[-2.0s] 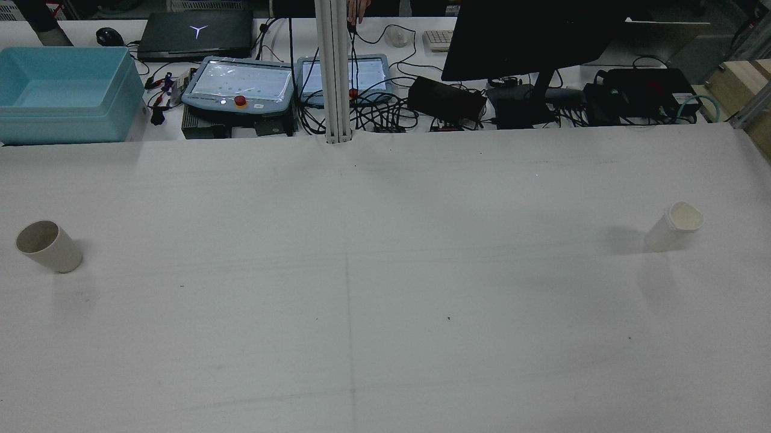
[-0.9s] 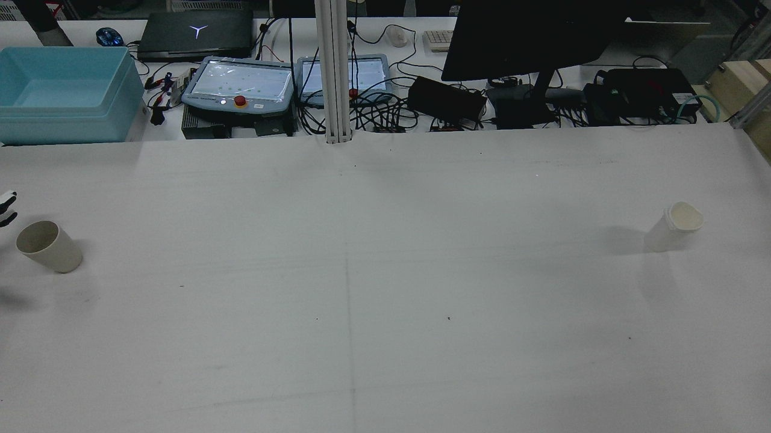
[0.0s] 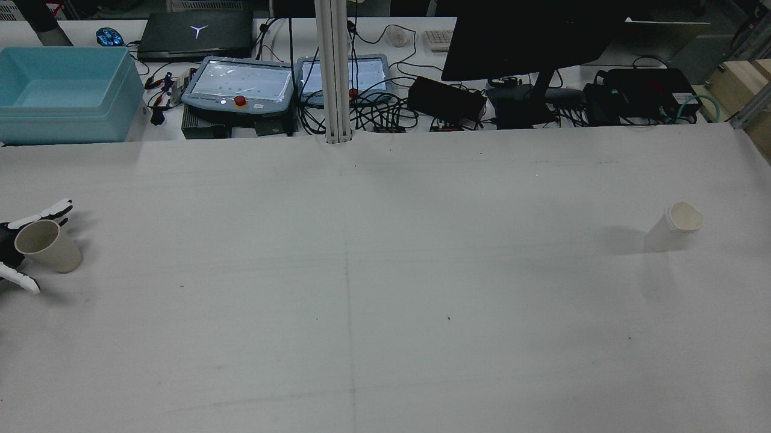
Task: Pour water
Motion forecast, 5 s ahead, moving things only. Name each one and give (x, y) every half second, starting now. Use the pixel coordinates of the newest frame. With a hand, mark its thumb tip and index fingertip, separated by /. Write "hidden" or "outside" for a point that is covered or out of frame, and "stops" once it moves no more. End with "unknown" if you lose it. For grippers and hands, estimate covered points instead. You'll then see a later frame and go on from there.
beige paper cup: (48, 245) (50, 244) (51, 244) (46, 246) (46, 240) (56, 237) (83, 237) (105, 233) stops
left robot hand: (39, 292)/(72, 201) (53, 288)/(81, 200) (63, 286)/(75, 226) (63, 285)/(65, 232) (69, 270)/(66, 225) (82, 259)/(77, 221) (107, 256)/(103, 222) (129, 252)/(124, 219) stops
right robot hand: outside outside outside outside outside (770, 192)/(761, 129) (770, 216)/(756, 149) (746, 231)/(738, 170) (715, 234)/(710, 177) (690, 238)/(685, 180) (669, 239)/(663, 182)

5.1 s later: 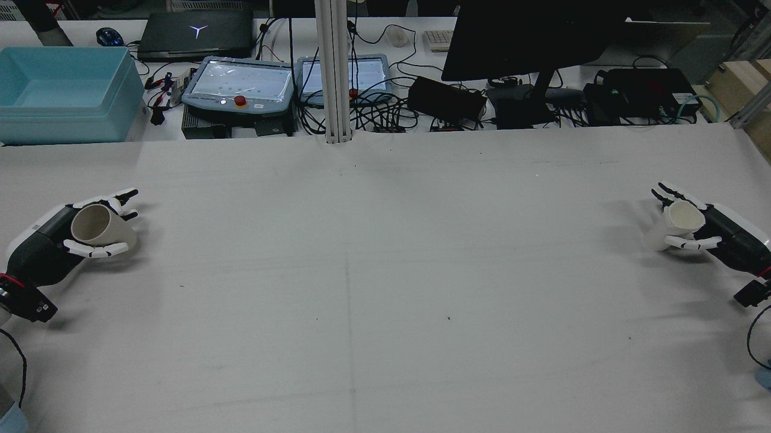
beige paper cup: (104, 229) (100, 230) (104, 229) (173, 230) (243, 232) (312, 232) (356, 215) (393, 200) (407, 193) (393, 197) (340, 216)
white paper cup: (675, 226) (659, 223) (659, 217) (662, 157) (665, 96) (662, 41) (591, 55) (520, 83) (460, 137) (488, 133) (594, 95)
left robot hand: (128, 247)/(123, 213) (124, 248)/(119, 214) (128, 247)/(123, 213) (196, 251)/(193, 217) (265, 256)/(265, 220) (332, 260)/(335, 223) (376, 242)/(379, 206) (412, 228)/(416, 192) (426, 221)/(432, 184) (413, 225)/(418, 188) (360, 244)/(366, 206)
right robot hand: (665, 238)/(658, 183) (642, 233)/(631, 201) (641, 230)/(628, 197) (639, 174)/(625, 141) (637, 118)/(622, 84) (631, 68)/(614, 33) (573, 89)/(545, 51) (514, 119)/(479, 81) (465, 167)/(428, 130) (488, 160)/(455, 117) (578, 126)/(553, 62)

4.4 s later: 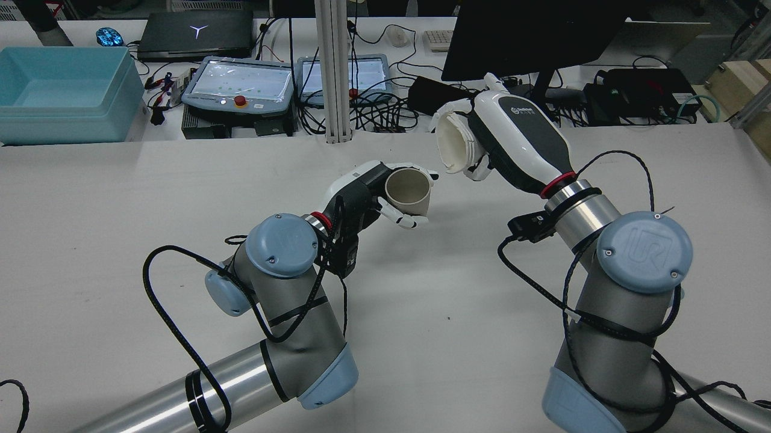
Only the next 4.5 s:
beige paper cup: (407, 192) (354, 211) (301, 229) (215, 235) (140, 223) (84, 241) (64, 252) (53, 257) (41, 262) (33, 266)
white paper cup: (459, 143) (565, 105) (672, 67) (744, 89) (757, 149) (762, 170) (762, 192) (748, 208) (734, 225) (724, 237)
left robot hand: (426, 220)/(432, 183) (374, 239)/(380, 201) (322, 257)/(327, 219) (237, 260)/(239, 221) (161, 245)/(161, 208) (106, 261)/(106, 227) (84, 274)/(84, 237) (60, 288)/(71, 233) (37, 302)/(57, 228) (19, 313)/(47, 225)
right robot hand: (464, 170)/(429, 132) (554, 135)/(527, 77) (643, 100)/(625, 21) (712, 111)/(705, 47) (742, 157)/(730, 106) (743, 178)/(733, 141) (749, 197)/(739, 158) (753, 202)/(747, 153) (757, 208)/(754, 148) (760, 212)/(760, 144)

